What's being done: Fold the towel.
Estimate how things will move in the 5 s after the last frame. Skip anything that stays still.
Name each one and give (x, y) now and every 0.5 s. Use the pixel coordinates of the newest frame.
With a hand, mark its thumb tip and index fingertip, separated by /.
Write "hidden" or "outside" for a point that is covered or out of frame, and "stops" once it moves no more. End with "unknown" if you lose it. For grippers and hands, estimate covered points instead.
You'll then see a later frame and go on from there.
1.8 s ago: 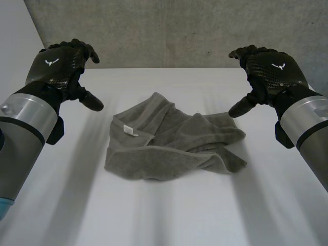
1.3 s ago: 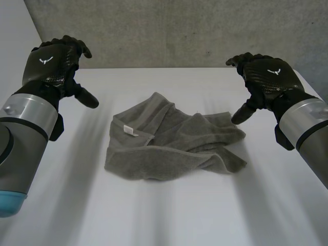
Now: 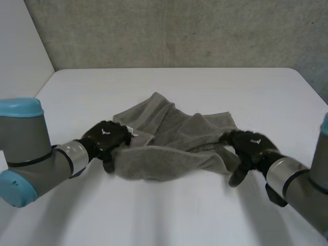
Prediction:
grey towel: (170, 141) (170, 140) (171, 139) (164, 47) (146, 128) (147, 137) (148, 139) (149, 140) (149, 140) (150, 138) (159, 127)
left robot hand: (110, 171)/(128, 143) (113, 163)/(127, 144) (117, 155)/(126, 145) (71, 2)/(77, 0) (99, 148)/(105, 137) (96, 143)/(113, 116) (106, 152)/(130, 126) (110, 158)/(135, 136) (109, 150)/(130, 130) (108, 145)/(123, 132) (89, 116)/(101, 106)
right robot hand: (232, 185)/(219, 141) (225, 176)/(214, 146) (217, 167)/(208, 151) (229, 22)/(221, 8) (215, 147)/(196, 126) (215, 154)/(197, 133) (216, 161)/(198, 140) (217, 165)/(198, 145) (217, 167)/(197, 147) (221, 162)/(202, 143) (244, 136)/(228, 120)

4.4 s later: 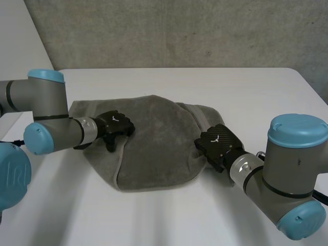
grey towel: (149, 140) (157, 129) (166, 119) (161, 84) (157, 71) (158, 93) (158, 106) (157, 119) (156, 122) (156, 122) (156, 119)
left robot hand: (112, 150)/(127, 137) (93, 122)/(105, 111) (74, 94)/(83, 86) (64, 55)/(70, 48) (64, 49)/(69, 42) (72, 87)/(79, 79) (75, 113)/(83, 103) (77, 138)/(86, 126) (78, 145)/(87, 134) (77, 147)/(84, 138) (67, 136)/(74, 129)
right robot hand: (217, 168)/(197, 147) (239, 141)/(222, 125) (262, 115)/(248, 102) (251, 50)/(239, 42) (233, 38)/(222, 26) (224, 96)/(210, 76) (223, 121)/(208, 101) (223, 146)/(207, 126) (223, 152)/(207, 132) (223, 153)/(207, 133) (225, 150)/(210, 131)

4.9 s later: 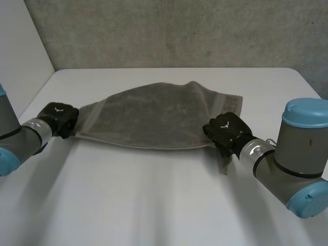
grey towel: (155, 119) (158, 118) (158, 121) (158, 123) (158, 124) (159, 125) (159, 125) (163, 115) (173, 114) (160, 49) (158, 83)
left robot hand: (66, 136)/(73, 129) (70, 133)/(76, 129) (71, 138)/(77, 134) (76, 138)/(81, 121) (79, 144)/(84, 125) (81, 152)/(86, 133) (80, 152)/(87, 138) (68, 118)/(75, 109) (59, 78)/(64, 69) outside (75, 126)/(79, 117)
right robot hand: (223, 153)/(207, 133) (234, 135)/(221, 120) (230, 142)/(218, 127) (228, 151)/(215, 135) (228, 154)/(214, 138) (228, 155)/(215, 141) (228, 156)/(215, 142) (241, 131)/(227, 116) (263, 99)/(248, 85) outside (230, 134)/(215, 116)

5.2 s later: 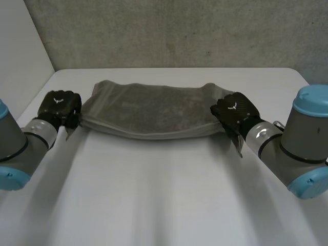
grey towel: (159, 110) (161, 113) (162, 114) (172, 101) (170, 121) (173, 124) (172, 130) (172, 130) (187, 131) (184, 133) (180, 135)
left robot hand: (75, 126)/(79, 117) (68, 119)/(73, 109) (66, 123)/(71, 112) (48, 85)/(51, 75) (75, 99)/(80, 91) (89, 100)/(94, 88) (95, 106)/(99, 74) (76, 140)/(86, 110) (77, 138)/(85, 108) (89, 137)/(98, 105) (102, 136)/(112, 102)
right robot hand: (230, 134)/(215, 116) (244, 156)/(232, 138) (256, 155)/(247, 139) (309, 82)/(300, 72) (271, 94)/(263, 84) (258, 100)/(252, 88) (256, 104)/(247, 67) (262, 153)/(250, 122) (291, 136)/(283, 123) (265, 146)/(254, 127) (240, 157)/(225, 132)

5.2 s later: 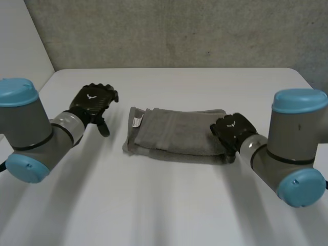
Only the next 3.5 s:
grey towel: (179, 135) (175, 135) (175, 135) (180, 136) (178, 137) (174, 140) (171, 142) (171, 142)
left robot hand: (107, 135)/(117, 101) (112, 125)/(122, 89) (110, 115)/(116, 78) (109, 119)/(115, 83) (111, 121)/(117, 84) (113, 117)/(118, 80) (120, 119)/(125, 83) (144, 146)/(149, 116)
right robot hand: (230, 161)/(214, 133) (194, 149)/(179, 129) (170, 137)/(153, 113) (209, 150)/(194, 122) (222, 168)/(209, 140) (194, 173)/(174, 142) (175, 174)/(151, 140) (195, 160)/(183, 120)

